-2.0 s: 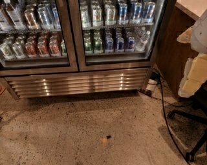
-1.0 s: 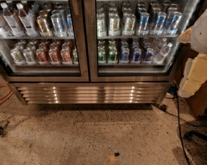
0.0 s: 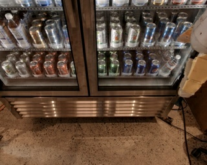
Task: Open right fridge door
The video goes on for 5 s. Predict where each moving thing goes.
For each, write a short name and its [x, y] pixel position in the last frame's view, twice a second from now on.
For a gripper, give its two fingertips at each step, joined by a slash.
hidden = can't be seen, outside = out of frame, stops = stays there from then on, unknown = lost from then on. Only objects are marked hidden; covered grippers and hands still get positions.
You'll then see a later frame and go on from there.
steel-framed glass fridge door: [140, 45] [142, 50] stops
robot gripper: [178, 39]/[182, 95] [177, 39]/[182, 95] [177, 39]/[182, 95] [164, 40]/[170, 96] [141, 42]/[148, 101] [141, 43]/[149, 100] [142, 47]/[152, 101] [139, 52]/[153, 103] [130, 52]/[146, 106] [121, 53]/[139, 109] [120, 54]/[139, 110]

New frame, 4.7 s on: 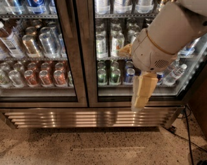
robot gripper: [118, 53]/[136, 110] [122, 55]/[141, 110] [120, 56]/[142, 111] [116, 56]/[141, 111] [113, 57]/[140, 112] [109, 58]/[139, 113] [106, 59]/[134, 112] [97, 58]/[125, 111] [90, 58]/[120, 111] [90, 60]/[121, 111] [92, 61]/[121, 111]

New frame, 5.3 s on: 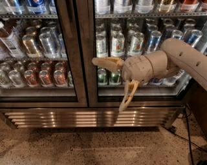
robot gripper: [93, 61]/[120, 111] [96, 59]/[116, 113] [97, 58]/[116, 110] [100, 46]/[116, 93] [102, 33]/[116, 77] [102, 19]/[113, 58] [102, 14]/[112, 51] [101, 15]/[108, 53] [101, 16]/[105, 53] [101, 12]/[104, 47] [100, 11]/[103, 43]

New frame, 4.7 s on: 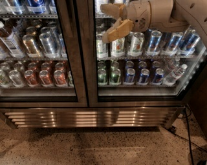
steel-framed glass fridge door: [142, 51] [142, 51] [144, 52] [146, 54] [147, 54] [146, 54] [147, 54] [148, 55] [153, 57] [155, 60] [155, 61]
robot gripper: [101, 8]/[104, 41] [99, 12]/[102, 44] [98, 17]/[101, 44] [99, 19]/[102, 44] [100, 19]/[104, 45] [100, 19]/[104, 45] [108, 18]/[111, 44] [116, 18]/[116, 44] [113, 19]/[110, 45] [108, 21]/[106, 47] [106, 23]/[104, 45]

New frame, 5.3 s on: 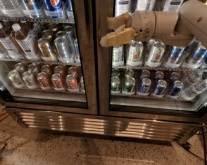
steel-framed glass fridge door: [155, 61] [155, 61] [154, 59] [153, 57] stops
robot gripper: [105, 23]/[102, 43] [104, 23]/[100, 33] [104, 21]/[101, 29] [104, 19]/[102, 26] [105, 17]/[104, 31] [106, 16]/[105, 39] [107, 15]/[106, 47] [105, 15]/[104, 47] [97, 14]/[96, 46] [96, 15]/[94, 44] [95, 17]/[89, 35]

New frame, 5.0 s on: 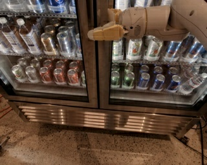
steel-framed glass fridge door: [153, 56] [153, 56] [153, 56] [152, 55] [150, 52] [134, 52] [92, 57] [92, 57] [93, 57] [96, 58] [95, 58]
robot gripper: [95, 17]/[89, 35] [94, 19]/[90, 28] [93, 20]/[92, 25] [92, 23]/[91, 27] [92, 24]/[92, 28] [92, 26]/[91, 29] [90, 29]/[89, 33] [90, 33]/[89, 37] [90, 52]/[89, 56] [89, 62]/[88, 67] [88, 65]/[87, 69]

